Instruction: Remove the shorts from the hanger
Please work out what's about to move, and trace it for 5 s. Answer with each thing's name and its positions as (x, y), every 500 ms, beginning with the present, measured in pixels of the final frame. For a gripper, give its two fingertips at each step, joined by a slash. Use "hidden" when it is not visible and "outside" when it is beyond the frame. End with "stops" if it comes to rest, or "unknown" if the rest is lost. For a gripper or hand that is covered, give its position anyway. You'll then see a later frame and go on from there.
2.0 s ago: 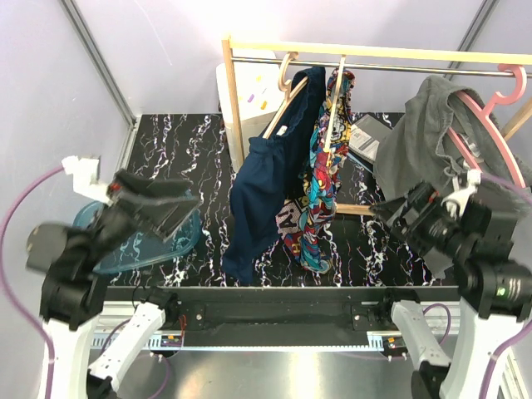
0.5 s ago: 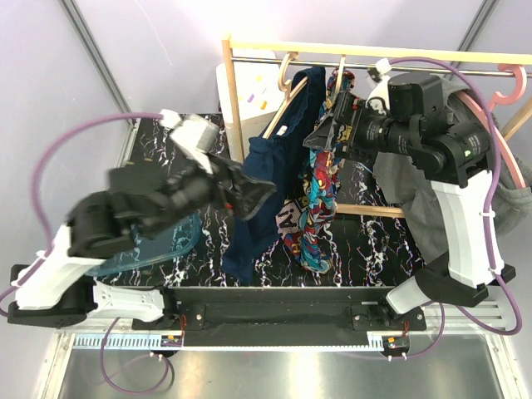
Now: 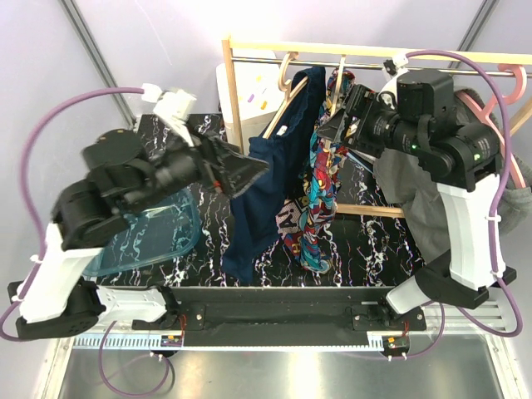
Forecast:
colorful patterned shorts: (320, 179) (320, 179) (318, 178) (317, 173) (316, 168) (315, 162) (336, 192) (334, 217) (339, 208) (337, 218) (339, 218)
beige hanger: (335, 106) (335, 106) (331, 106) (324, 104) (318, 99) (311, 93) (365, 118) (372, 140) (383, 149) (368, 179) (368, 183)
robot's left gripper: (242, 150)/(267, 163) (284, 178)/(298, 186) (291, 198)/(302, 209) (278, 178)/(296, 194) (283, 175)/(304, 193) (284, 172)/(306, 191) (330, 188)/(352, 213) (342, 194)/(368, 223) (343, 192)/(343, 192) (332, 196)/(332, 196) (325, 196)/(325, 196)
robot's right gripper: (319, 132)/(343, 141) (317, 124)/(332, 134) (319, 126)/(321, 129) (313, 124)/(315, 126) (313, 131)/(316, 131) (311, 138)/(314, 137) (358, 154)/(361, 156) (357, 165)/(360, 168) (355, 166)/(358, 169) (356, 157)/(367, 170) (356, 141)/(380, 151)

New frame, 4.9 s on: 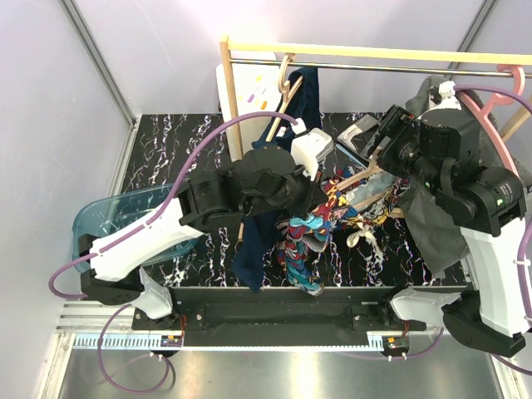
colorful patterned shorts: (339, 218) (341, 219) (341, 219) (339, 220) (338, 221) (337, 222) (328, 226) (317, 234) (297, 241) (235, 246) (187, 215)
navy blue shorts: (277, 176) (277, 176) (277, 176) (277, 176) (277, 176) (277, 176) (277, 176) (278, 174) (278, 171) (272, 167) (269, 165)
beige hanger: (367, 183) (369, 183) (371, 185) (370, 186) (371, 185) (371, 187) (364, 194) (337, 202) (323, 201) (317, 189) (312, 188)
robot's left gripper: (325, 196)/(325, 196) (325, 198)/(325, 198) (325, 198)/(326, 198) (321, 197)/(322, 198) (320, 177)/(333, 184) (333, 185)/(335, 186) (312, 187)/(312, 187) (269, 195)/(269, 195) (269, 203)/(269, 203) (168, 198)/(168, 198) (144, 119)/(144, 119)
robot's right gripper: (355, 139)/(379, 152) (354, 140)/(381, 141) (346, 139)/(369, 137) (357, 134)/(363, 133) (363, 134)/(368, 133) (363, 137)/(368, 136) (382, 142)/(388, 143) (389, 142)/(393, 145) (332, 123)/(334, 125) (348, 109)/(350, 111) (327, 116)/(330, 117)

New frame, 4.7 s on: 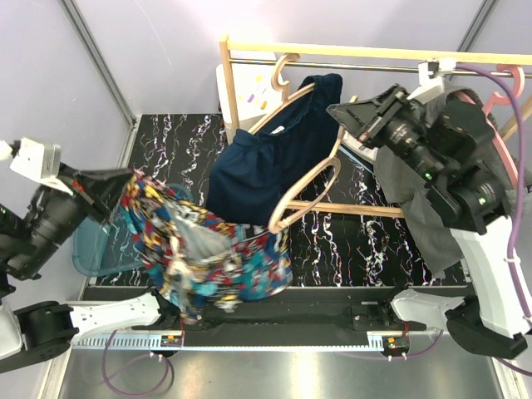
colorful patterned shorts: (204, 248) (174, 190) (140, 140) (122, 182) (136, 211) (143, 225) (142, 230) stops
beige hanger: (313, 183) (310, 191) (306, 197) (305, 194) (305, 192) (310, 190) (329, 198) (345, 198) (350, 194) (352, 195) (338, 173)
robot's left gripper: (133, 170)/(133, 170) (137, 84)/(137, 84) (40, 15)/(40, 15) (27, 62)/(27, 62) (118, 163)/(118, 163) (145, 216)/(145, 215) (119, 185)/(129, 161) (220, 145)/(234, 144) (291, 167)/(309, 185) (332, 199)/(347, 212) (319, 193)/(319, 193)
robot's right gripper: (332, 108)/(335, 110) (325, 119)/(328, 121) (311, 130)/(314, 132) (309, 126)/(313, 128) (306, 133)/(309, 135) (315, 133)/(318, 135) (333, 130)/(337, 132) (349, 137)/(353, 136) (344, 138)/(348, 136) (343, 133)/(348, 131) (349, 141)/(364, 149)

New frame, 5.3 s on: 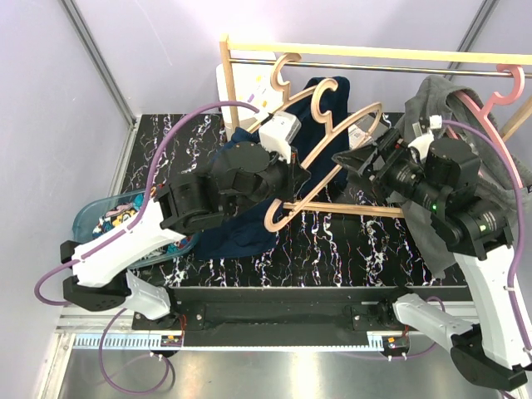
navy blue shorts: (268, 169) (268, 169) (268, 169) (268, 169) (268, 169) (268, 169) (269, 169) (268, 169) (271, 169) (281, 166) (280, 168)
beige hanger: (325, 155) (337, 147) (345, 138) (355, 123) (368, 107) (380, 110) (360, 122) (352, 133) (355, 137) (352, 131) (342, 121)
robot's left gripper: (307, 173)/(307, 173) (323, 166)/(323, 166) (313, 167)/(331, 175) (258, 170)/(275, 182) (235, 171)/(253, 181) (204, 171)/(222, 178) (191, 149)/(224, 157) (197, 136)/(230, 140) (233, 140)/(262, 148) (266, 148)/(269, 149) (258, 150)/(261, 151)
robot's right gripper: (336, 158)/(349, 176) (325, 143)/(333, 156) (321, 152)/(322, 152) (328, 146)/(329, 147) (337, 129)/(337, 129) (349, 130)/(349, 130) (350, 134)/(357, 143) (346, 140)/(367, 161) (375, 117)/(405, 122) (350, 119)/(366, 115) (339, 118)/(355, 116)

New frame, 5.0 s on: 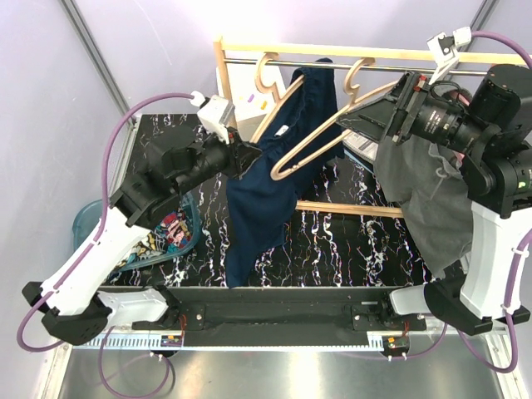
navy blue shorts: (280, 168) (278, 163) (272, 163) (264, 173) (262, 173) (261, 171) (268, 176) (276, 178) stops
beige hanger: (342, 121) (349, 126) (348, 134) (343, 139) (349, 134) (340, 132) (331, 133) (325, 127) (323, 134) stops
wooden clothes rack: (372, 133) (377, 134) (377, 138) (381, 142) (379, 139) (373, 137) (366, 137) (368, 137) stops
pink hanger: (485, 129) (488, 130) (489, 133) (493, 135) (491, 133) (485, 132) (475, 132) stops
robot's left gripper: (257, 148)/(260, 150) (259, 140)/(262, 142) (244, 141)/(246, 143) (242, 142)/(244, 145) (234, 133)/(236, 137) (235, 135)/(239, 137) (253, 153)/(256, 155) stops
robot's right gripper: (339, 118)/(354, 117) (334, 114)/(351, 114) (327, 114)/(343, 114) (310, 131)/(327, 128) (305, 124)/(324, 124) (303, 111)/(322, 119) (276, 108)/(296, 123) (265, 132)/(291, 149) (282, 127)/(305, 143) (251, 108)/(275, 121) (250, 132)/(274, 141)

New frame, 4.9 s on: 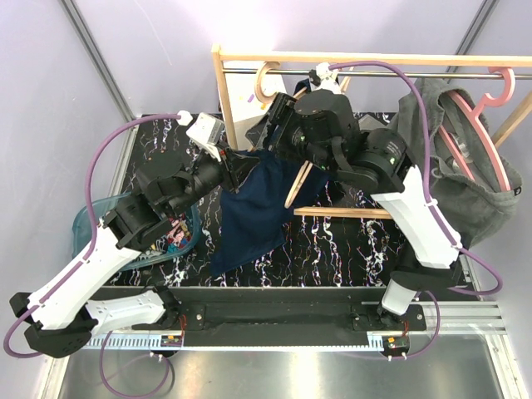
navy blue shorts: (274, 177) (273, 177) (275, 160) (273, 148) (272, 152) (279, 177) (280, 181) (283, 183) (289, 186) stops
beige hanger: (321, 136) (322, 138) (329, 137) (329, 137) (331, 139) (336, 141) (336, 142) (338, 143) (348, 142) (349, 143) (351, 145)
beige hanger: (278, 116) (277, 116) (271, 109) (261, 103) (257, 110) (271, 129) (274, 133) (278, 136) (287, 143) (290, 152) (292, 155)
robot's left gripper: (254, 156)/(257, 158) (254, 157)/(257, 159) (237, 155)/(253, 164) (223, 128)/(235, 130) (214, 146)/(231, 151) (264, 178)/(278, 183) (268, 187)/(281, 190) (273, 185)/(273, 185) (278, 200)/(278, 200) (276, 236)/(276, 236) (286, 238)/(286, 238)
robot's right gripper: (249, 133)/(273, 142) (243, 130)/(263, 139) (256, 136)/(260, 137) (254, 129)/(258, 129) (251, 147)/(255, 147) (263, 155)/(266, 156) (263, 157)/(266, 158) (264, 157)/(268, 158) (277, 150)/(280, 152) (281, 147)/(284, 149) (285, 154)/(288, 157)

